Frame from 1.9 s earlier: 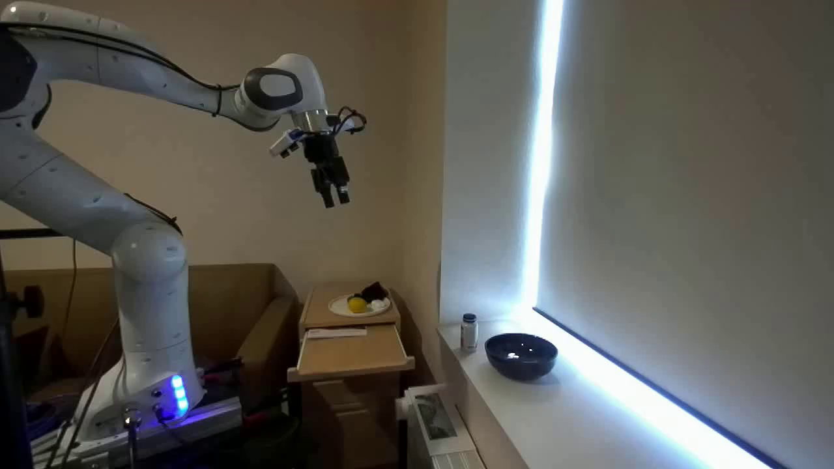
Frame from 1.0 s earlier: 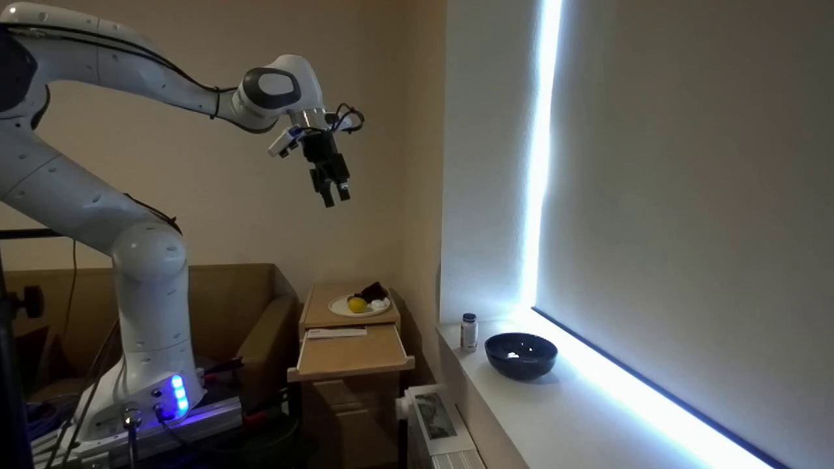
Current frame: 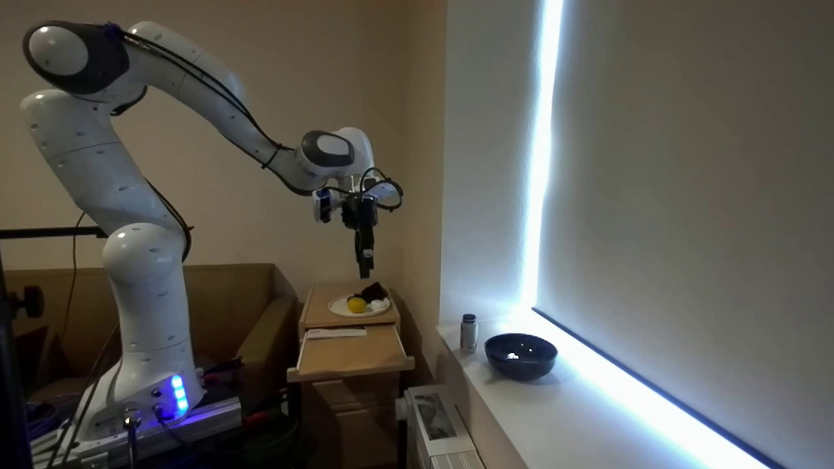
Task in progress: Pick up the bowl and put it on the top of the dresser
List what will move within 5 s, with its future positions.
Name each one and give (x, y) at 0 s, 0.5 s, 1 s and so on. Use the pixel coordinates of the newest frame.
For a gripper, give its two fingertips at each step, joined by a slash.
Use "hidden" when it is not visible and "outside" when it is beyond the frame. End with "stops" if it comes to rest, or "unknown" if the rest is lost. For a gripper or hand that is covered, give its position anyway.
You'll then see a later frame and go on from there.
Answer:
gripper: (371, 268)/(366, 277) (389, 274)/(393, 279) (414, 283)/(421, 286) (424, 297)/(440, 295) (456, 320)/(479, 315) (463, 324)/(488, 318) (482, 352)/(510, 344) (481, 355)/(510, 348) (479, 365)/(506, 359) (481, 365)/(493, 363) (480, 362)/(485, 361)

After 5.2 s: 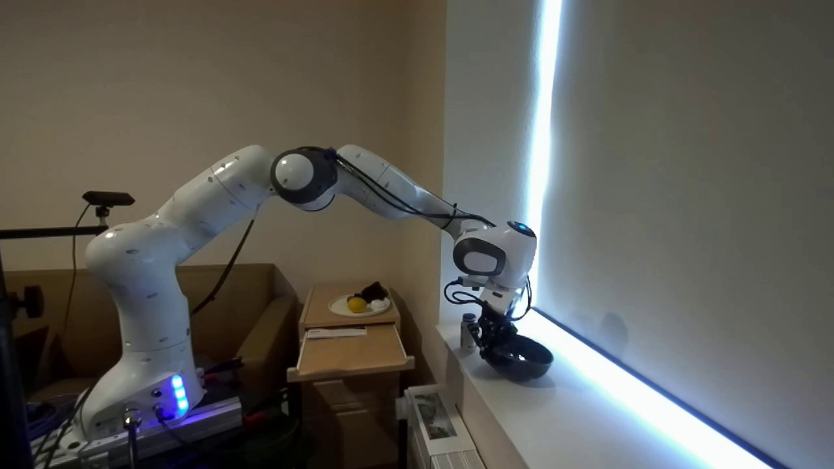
black bowl: (517, 357) (542, 346) (507, 318) (444, 300) (371, 296) (328, 287) (328, 288) (354, 300) (354, 319) (348, 325) (343, 327)
gripper: (483, 359)/(487, 358) (507, 352)/(509, 351) (481, 329)/(483, 328) (427, 312)/(428, 311) (362, 302)/(362, 301) (309, 303)/(309, 302) (327, 293)/(327, 292) (348, 314)/(348, 313) (349, 335)/(350, 334) (332, 336)/(333, 335) (335, 336)/(335, 335)

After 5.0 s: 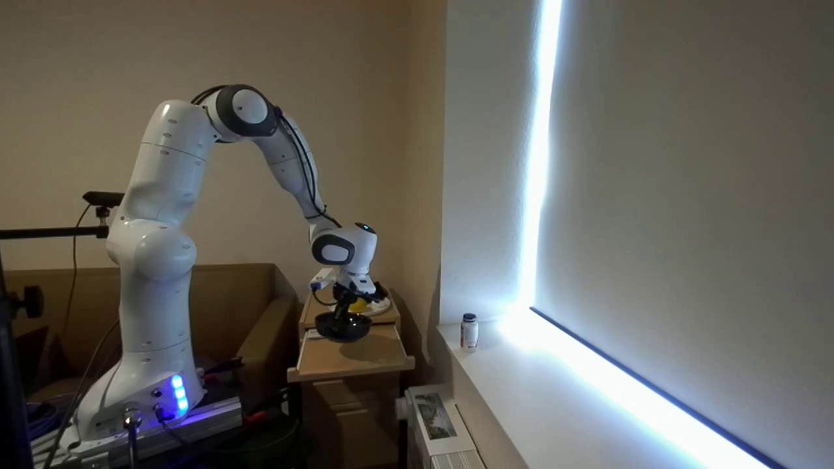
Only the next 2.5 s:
black bowl: (343, 327) (345, 330) (348, 338) (349, 343) stops
gripper: (335, 336)/(335, 335) (335, 339)/(336, 338) (336, 349)/(336, 348) (336, 354)/(337, 353) (343, 359)/(345, 355) (330, 361)/(335, 350)

